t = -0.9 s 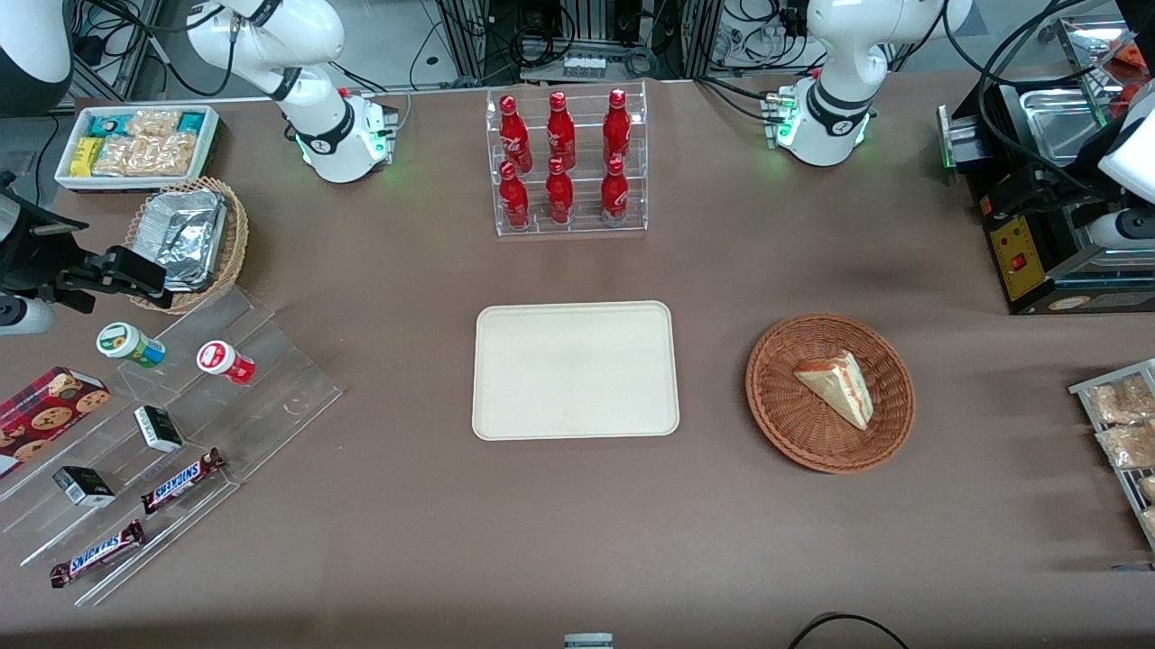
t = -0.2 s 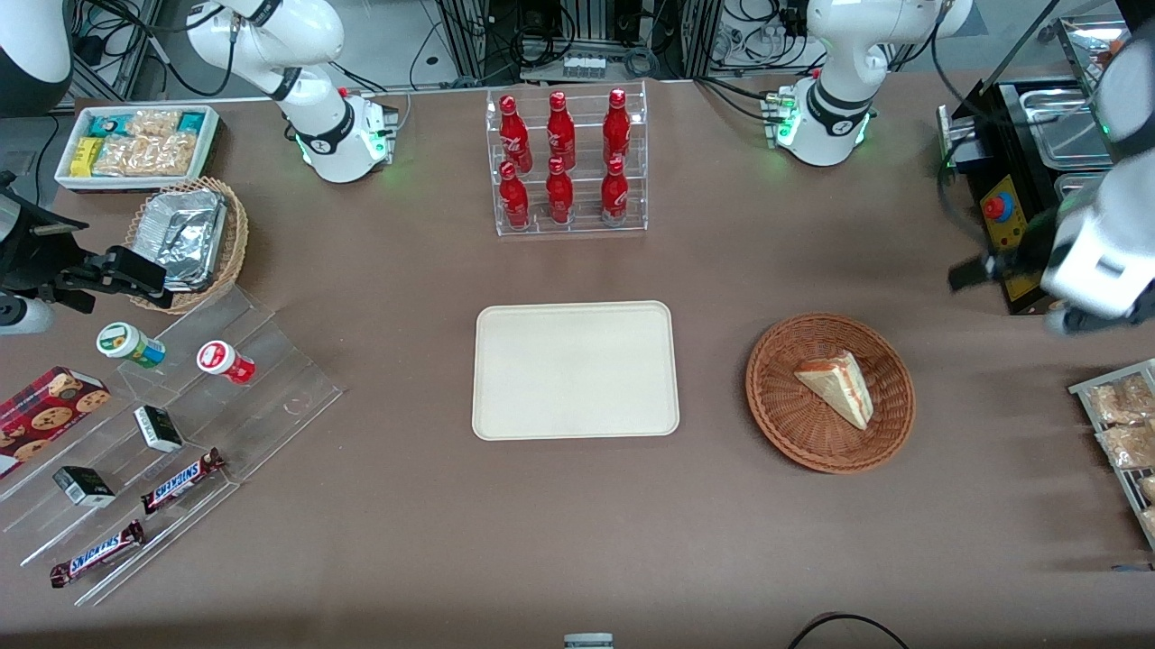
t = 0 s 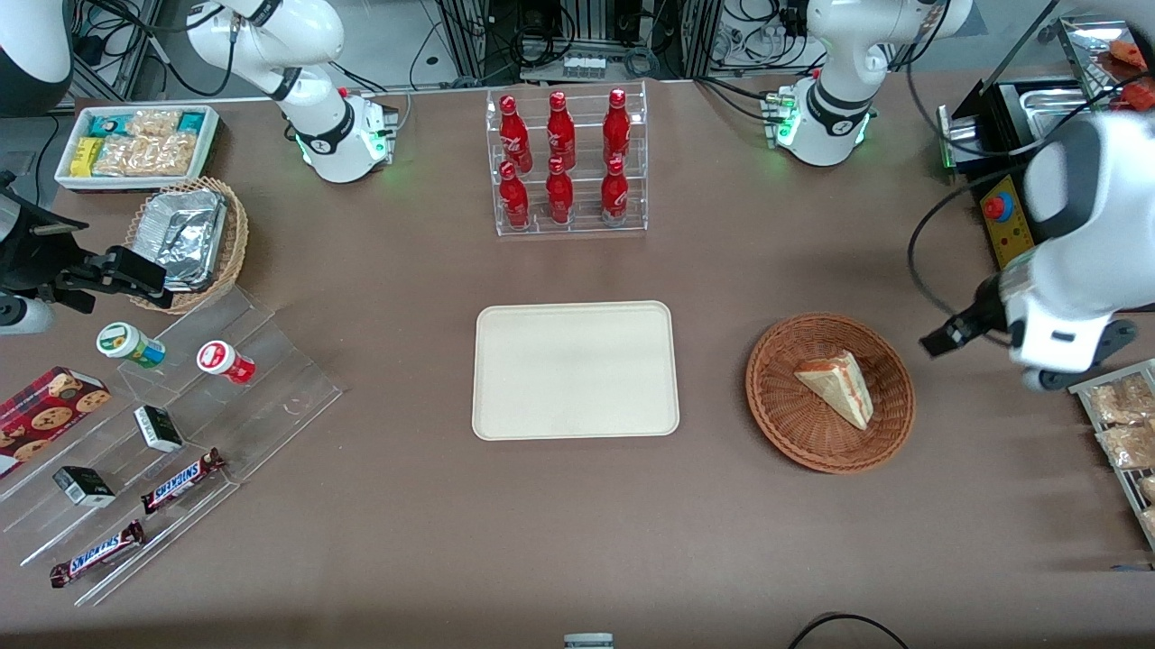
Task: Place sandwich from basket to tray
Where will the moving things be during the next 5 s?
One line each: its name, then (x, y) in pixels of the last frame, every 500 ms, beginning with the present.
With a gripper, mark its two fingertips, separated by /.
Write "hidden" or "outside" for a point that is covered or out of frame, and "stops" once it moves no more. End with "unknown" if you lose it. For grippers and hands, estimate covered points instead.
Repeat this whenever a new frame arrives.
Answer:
triangular sandwich: (837, 386) (837, 386) (837, 386) (837, 382) (836, 378) (836, 373) (751, 356) (658, 353) (593, 363) (572, 370) (572, 370)
gripper: (928, 342)/(977, 309) (872, 371)/(901, 331) (848, 377)/(873, 338) (836, 385)/(861, 347) (835, 381)/(850, 359) (833, 361)/(842, 352) (762, 322)/(770, 318) (640, 315)/(648, 313) (587, 332)/(595, 331) (571, 347)/(579, 346) (563, 354)/(584, 349)

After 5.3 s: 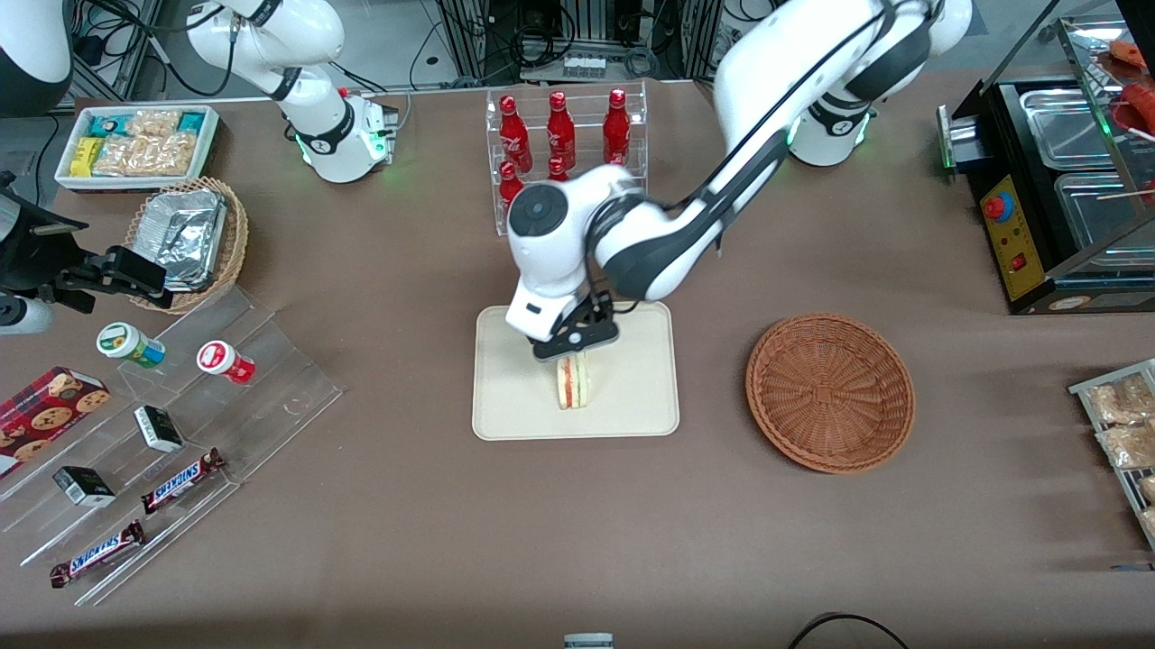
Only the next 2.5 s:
gripper: (555, 345)/(595, 332) (634, 299)/(689, 267) (813, 290)/(877, 258) (936, 258)/(1009, 238) (1033, 199)/(1107, 193) (1027, 200)/(1101, 195)

